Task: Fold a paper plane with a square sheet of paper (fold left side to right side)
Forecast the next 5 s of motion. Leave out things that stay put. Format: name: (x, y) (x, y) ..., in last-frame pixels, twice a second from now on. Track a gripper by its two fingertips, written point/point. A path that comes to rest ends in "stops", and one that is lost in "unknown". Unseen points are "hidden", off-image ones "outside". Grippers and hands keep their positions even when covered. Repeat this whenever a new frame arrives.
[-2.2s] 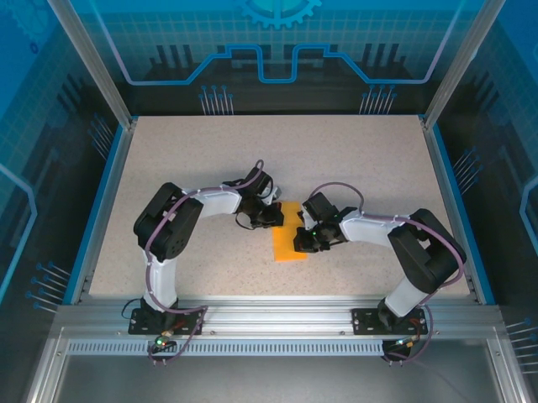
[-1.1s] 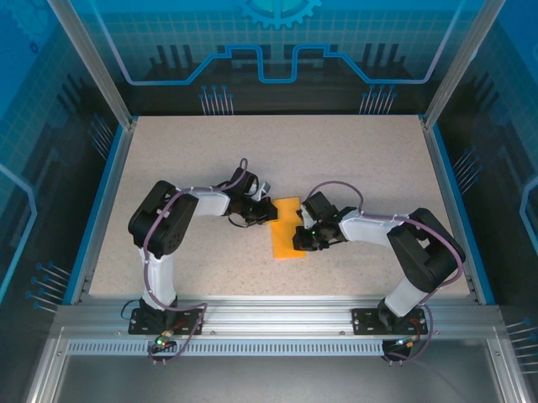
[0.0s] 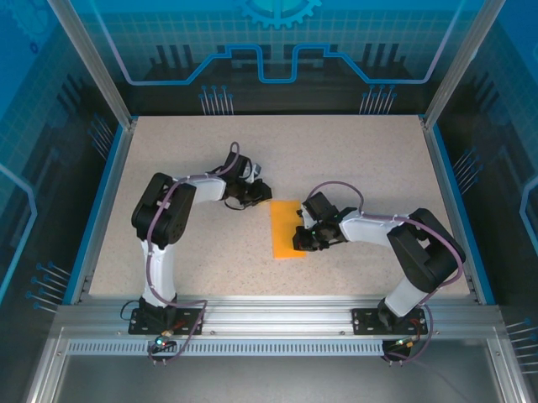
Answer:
robot's left gripper: (268, 199)/(271, 198) (264, 195)/(268, 193) (279, 215)/(283, 213) (276, 220)/(280, 219) (276, 220)/(280, 219) (276, 220)/(281, 219) (270, 210)/(282, 209) (263, 224)/(279, 228) (283, 239)/(300, 255) (290, 240)/(308, 259) (291, 242)/(296, 248)
robot's right gripper: (296, 248)/(296, 248) (293, 247)/(294, 247) (301, 234)/(311, 234) (304, 237)/(313, 240) (300, 242)/(307, 244) (296, 240)/(302, 243) (292, 230)/(299, 233) (293, 220)/(294, 221) stops

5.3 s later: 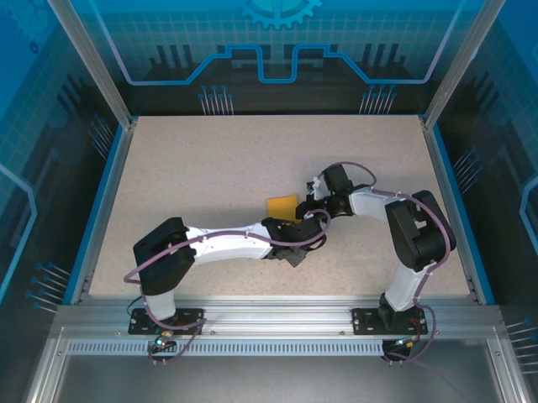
robot's left gripper: (293, 244)/(295, 246) (289, 244)/(290, 245) (283, 242)/(284, 243) (280, 240)/(282, 240) (277, 239)/(280, 239) (274, 238)/(276, 239) stops
robot's right gripper: (294, 218)/(295, 219) (299, 203)/(308, 206) (305, 240)/(305, 240) (296, 251)/(296, 251) stops

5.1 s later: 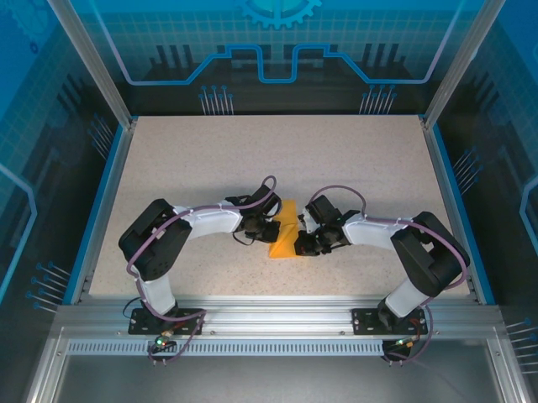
robot's right gripper: (297, 253)/(297, 253) (297, 253)/(297, 253) (297, 253)/(297, 253) (297, 253)/(297, 253) (297, 252)/(297, 252) (298, 233)/(298, 233) (287, 229)/(287, 229) (283, 229)/(283, 229) (283, 232)/(283, 232) (286, 235)/(286, 235) (287, 236)/(287, 236)

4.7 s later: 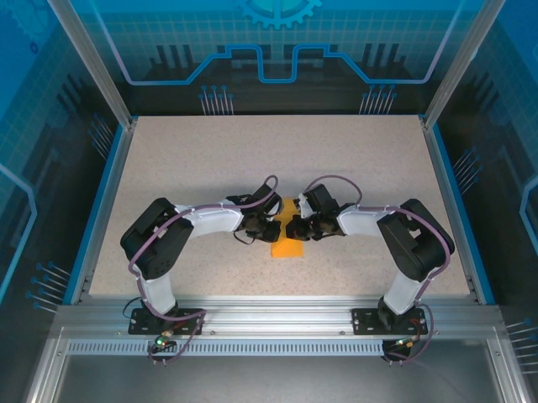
robot's left gripper: (272, 236)/(275, 237) (272, 236)/(275, 237) (267, 234)/(275, 236) (274, 240)/(282, 242) (279, 250)/(287, 251) (278, 252)/(285, 253) (276, 251)/(284, 253) (275, 253)/(282, 255) (272, 255)/(279, 256) (267, 258)/(274, 259) (272, 248)/(280, 249)

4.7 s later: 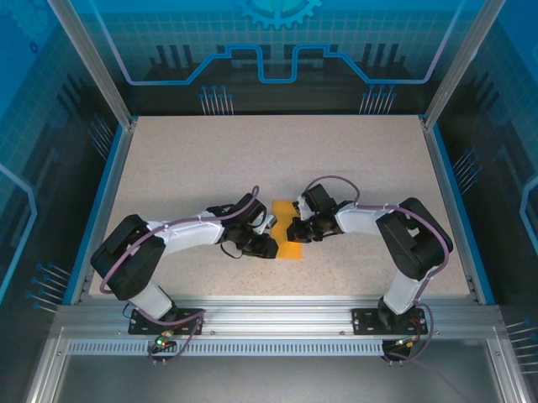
robot's right gripper: (289, 239)/(289, 239) (288, 238)/(288, 238) (287, 234)/(287, 234) (283, 237)/(283, 237) (285, 243)/(285, 243) (287, 241)/(287, 241) (294, 237)/(294, 237) (302, 231)/(302, 231) (290, 230)/(290, 230) (296, 233)/(296, 233) (305, 228)/(305, 228)

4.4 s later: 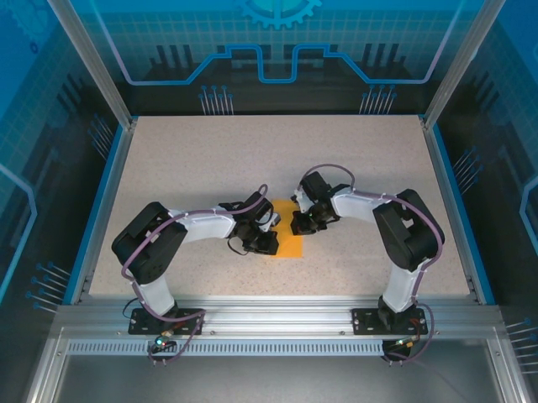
robot's left gripper: (272, 252)/(274, 253) (272, 251)/(274, 251) (272, 251)/(274, 251) (272, 251)/(274, 251) (281, 243)/(283, 243) (283, 245)/(285, 246) (282, 246)/(284, 246) (272, 248)/(274, 248) (261, 251)/(264, 250) (264, 229)/(275, 229) (270, 231)/(282, 231)
robot's right gripper: (295, 233)/(295, 233) (304, 229)/(304, 229) (298, 223)/(298, 223) (293, 235)/(293, 235) (292, 236)/(292, 236) (292, 236)/(292, 236) (293, 235)/(293, 235) (294, 235)/(294, 235) (296, 233)/(296, 233) (302, 217)/(314, 216) (308, 229)/(321, 229)

